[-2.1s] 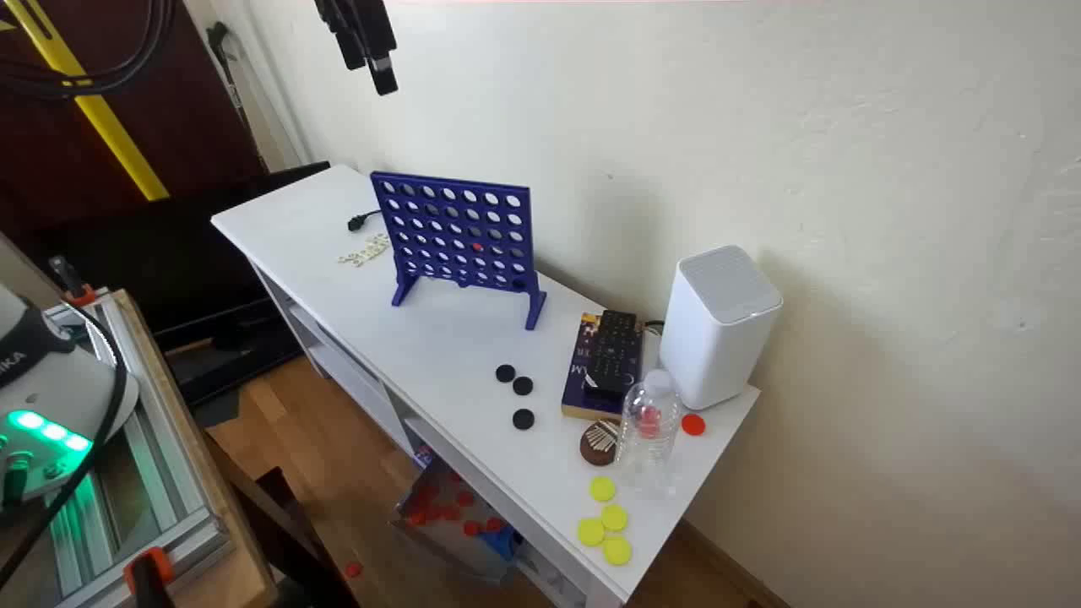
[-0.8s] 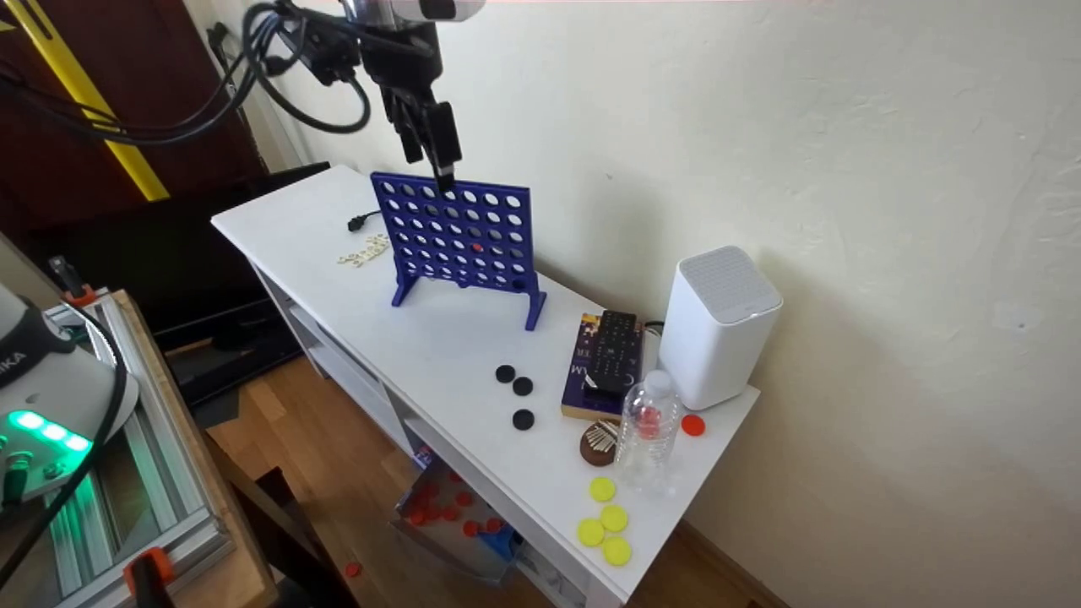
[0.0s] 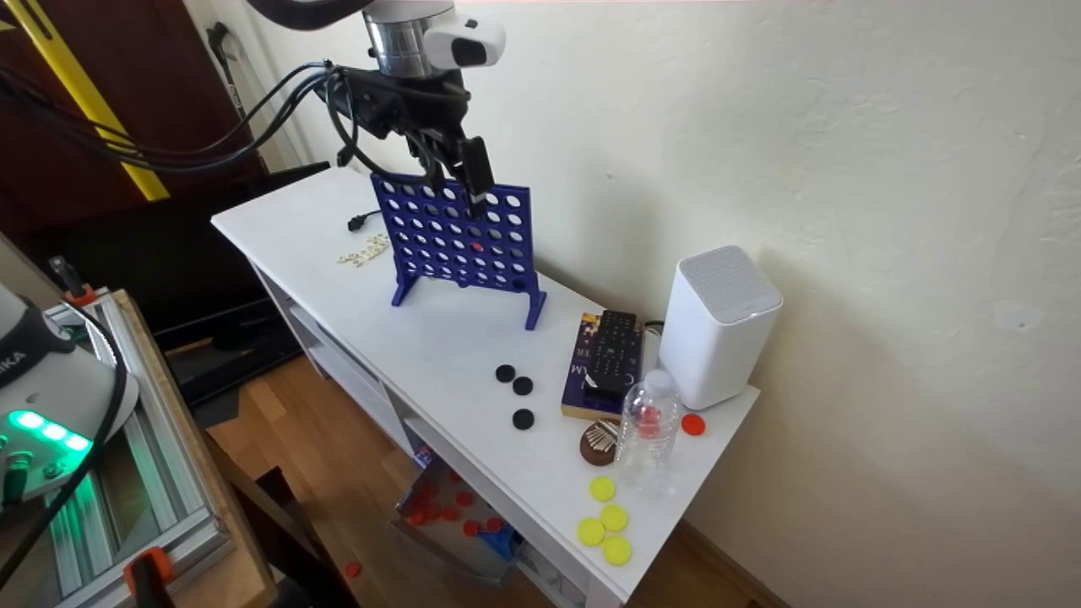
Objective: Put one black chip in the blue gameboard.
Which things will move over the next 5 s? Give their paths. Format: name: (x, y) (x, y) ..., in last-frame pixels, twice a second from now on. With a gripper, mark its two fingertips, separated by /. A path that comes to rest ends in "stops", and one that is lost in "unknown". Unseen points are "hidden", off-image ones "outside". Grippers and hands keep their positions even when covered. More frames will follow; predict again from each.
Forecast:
gripper: (478, 216)/(443, 192) (480, 240)/(443, 216) (492, 289)/(449, 265) (503, 324)/(461, 301) (517, 345)/(474, 324) (513, 361)/(471, 339) (518, 368)/(476, 346) (516, 373)/(477, 352) (513, 378)/(475, 360) (518, 377)/(477, 357) (514, 377)/(485, 363)

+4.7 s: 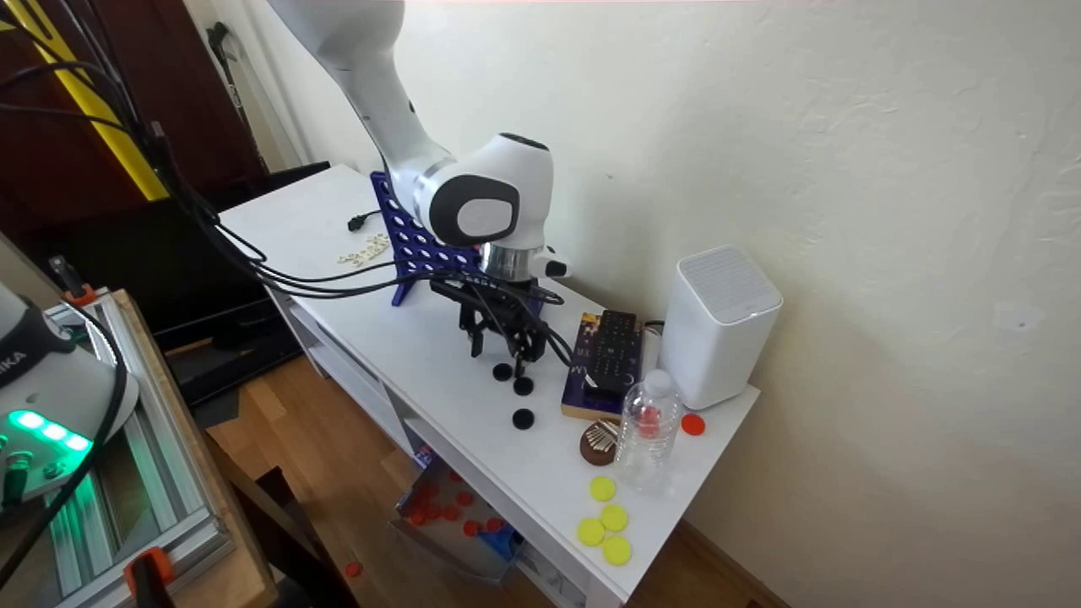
black chip: (502, 372) (500, 370) (501, 368) (512, 352) (523, 314) (517, 269) (511, 223) (506, 197) (503, 187) stops
gripper: (518, 376)/(478, 357) (512, 375)/(491, 365) (510, 373)/(494, 365) (522, 360)/(506, 353) (535, 314)/(518, 308) (518, 257)/(500, 250) (514, 213)/(496, 207) (518, 195)/(499, 189) (518, 185)/(498, 179) stops

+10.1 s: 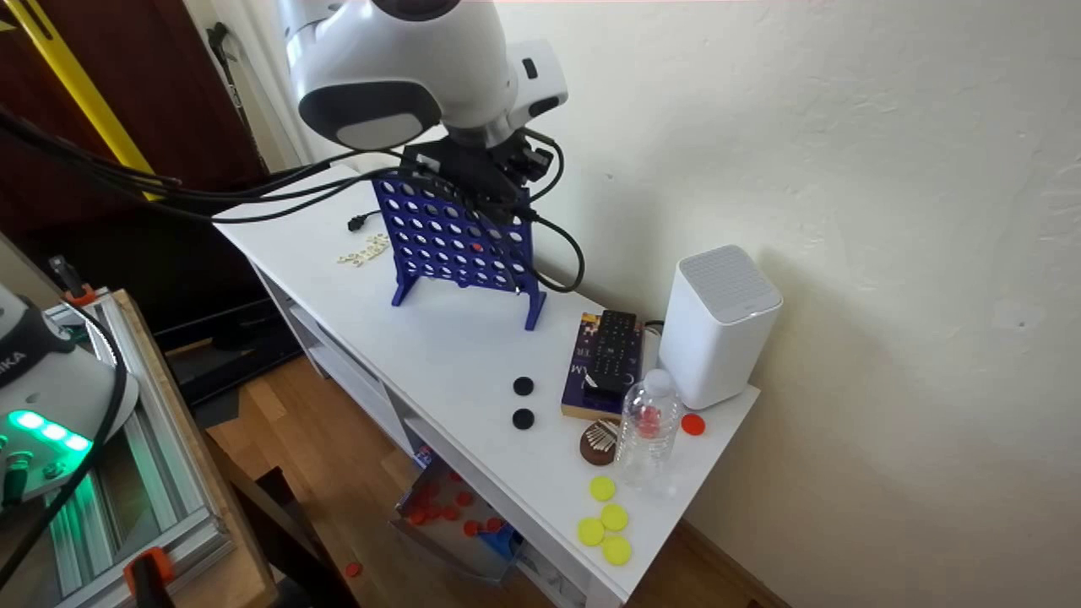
gripper: (525, 182)/(506, 174) (524, 186)/(505, 178) (524, 187)/(505, 178) (524, 187)/(505, 178) (524, 187)/(504, 180) (529, 192)/(499, 181) (536, 196)/(482, 176) (531, 177)/(477, 157) (535, 160)/(482, 134) (532, 159)/(481, 127) (517, 182)/(466, 151)

